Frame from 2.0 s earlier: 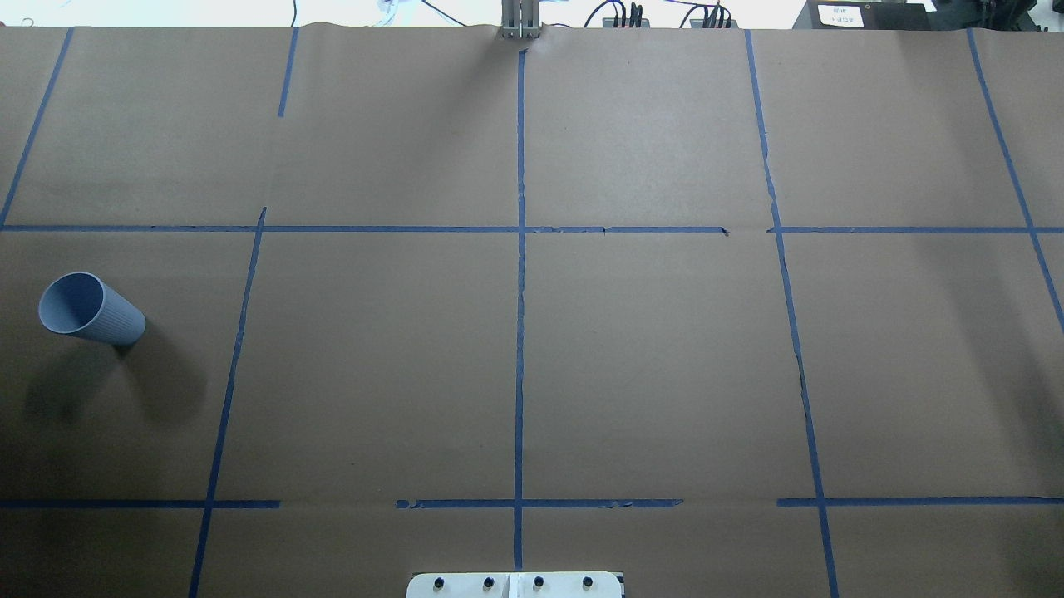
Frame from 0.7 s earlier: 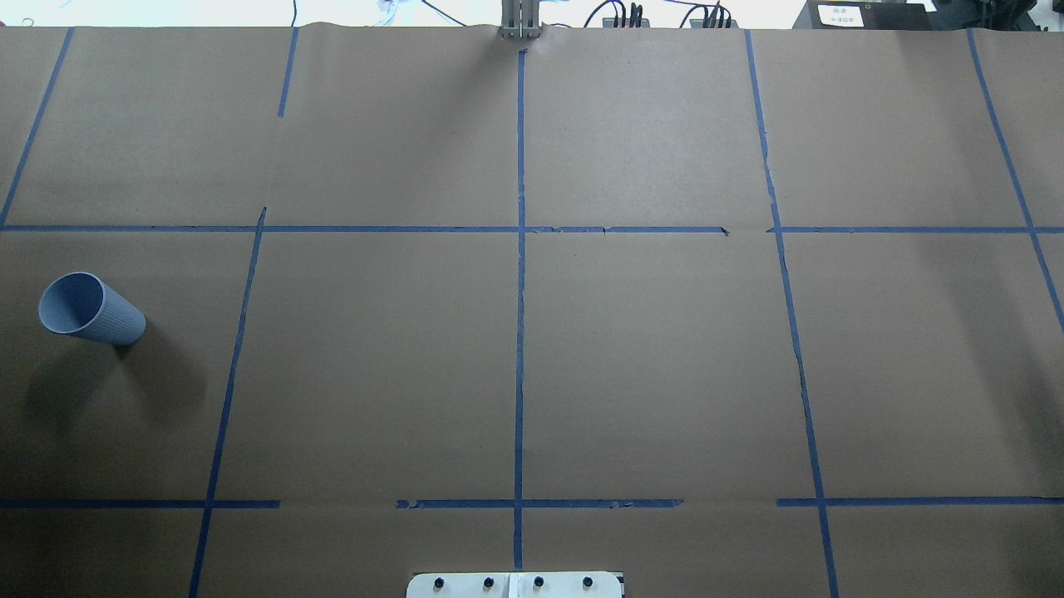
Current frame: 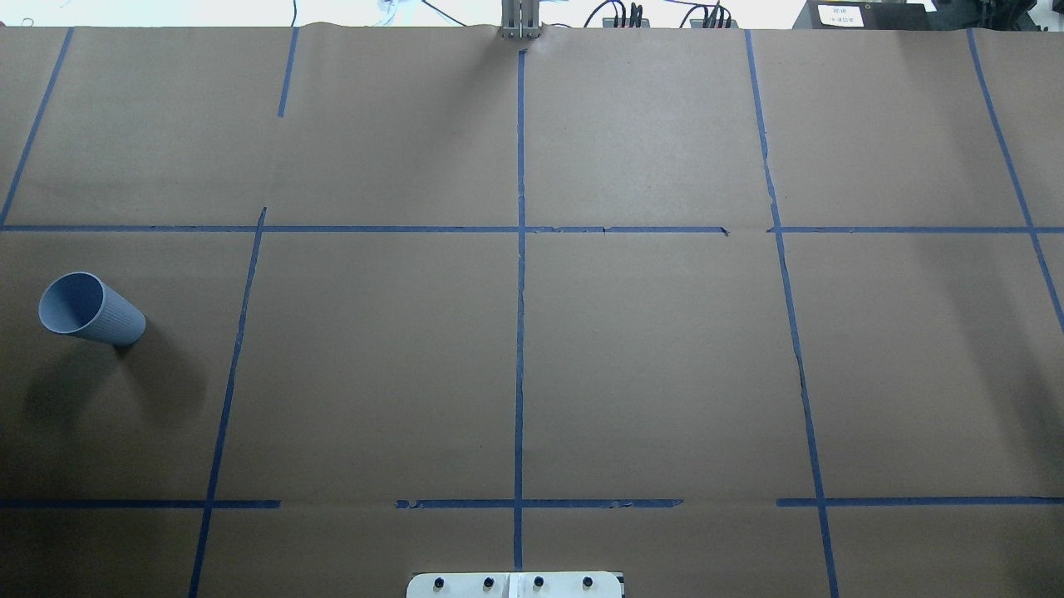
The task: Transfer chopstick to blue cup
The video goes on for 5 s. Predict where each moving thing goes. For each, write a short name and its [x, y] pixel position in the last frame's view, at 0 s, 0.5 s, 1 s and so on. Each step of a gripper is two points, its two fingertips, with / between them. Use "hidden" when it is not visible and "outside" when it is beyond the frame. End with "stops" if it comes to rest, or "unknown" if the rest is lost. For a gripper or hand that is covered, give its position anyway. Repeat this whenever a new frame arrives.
blue cup: [91, 311] [91, 311] [91, 311] [91, 311] [91, 311] [91, 311] [165, 267] [364, 274] [495, 292] [521, 299] [523, 301]
robot's left gripper: outside outside outside outside/[50, 266] [25, 295]/[84, 297] [56, 309]/[81, 310] [123, 274]/[126, 274] [338, 283]/[341, 282] [467, 300]/[470, 300] [492, 303]/[495, 303] [494, 307]/[498, 307]

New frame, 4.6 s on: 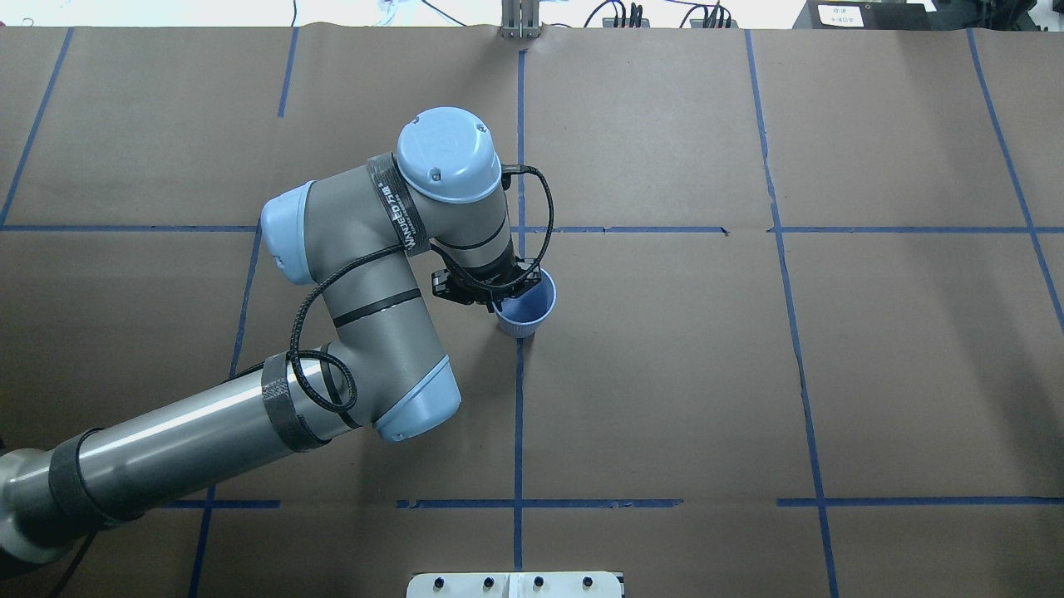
robot's left gripper: [492, 304]/[496, 304] [493, 308]/[498, 307] [457, 301]/[500, 295] [344, 269]/[415, 254] [272, 255]/[344, 245] [253, 256]/[325, 247] stops

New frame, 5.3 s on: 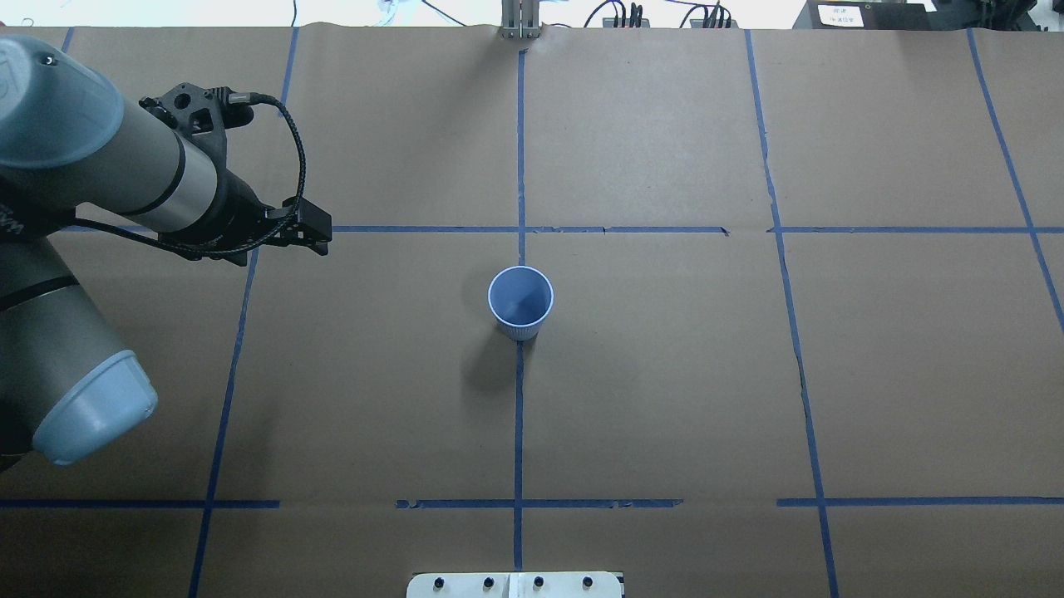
pink chopstick: hidden hidden hidden hidden hidden [1051, 141] [846, 75] [679, 114] [613, 179] [563, 231] [550, 260]
robot's right gripper: outside outside outside outside outside outside outside [723, 46]/[728, 50] [613, 153]/[619, 155] [579, 195]/[585, 197] [561, 228]/[567, 229]

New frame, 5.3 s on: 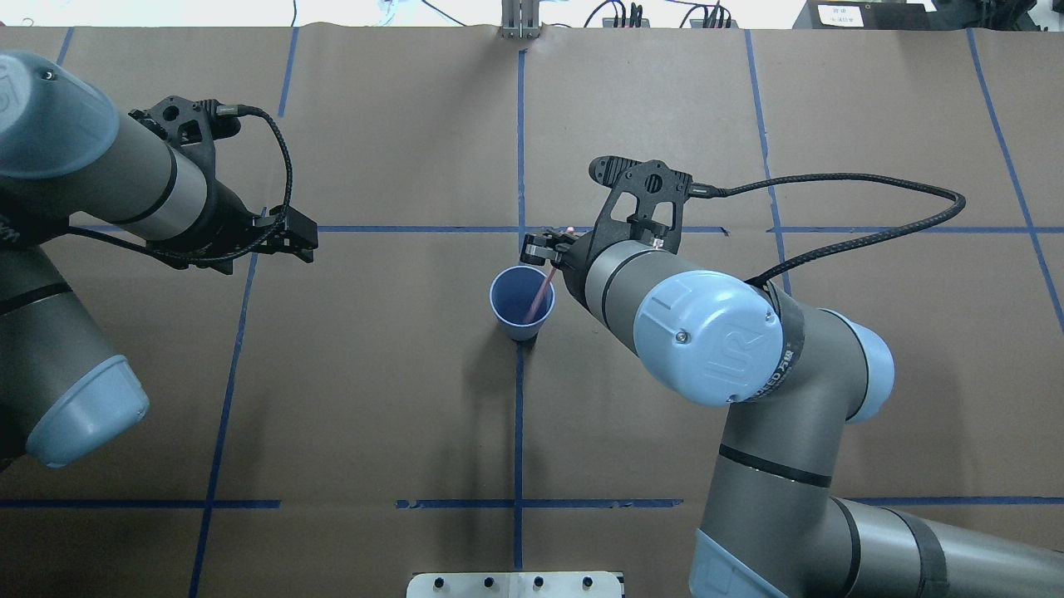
robot's left gripper: [235, 265]/[307, 254] [223, 268]/[296, 257] [152, 274]/[227, 275] [50, 257]/[125, 270] outside outside outside outside outside outside outside
robot's right gripper: [551, 236]/[568, 239] [541, 222]/[611, 232] [642, 182]/[713, 191] [796, 148]/[868, 145] [999, 146]/outside outside outside outside outside outside outside

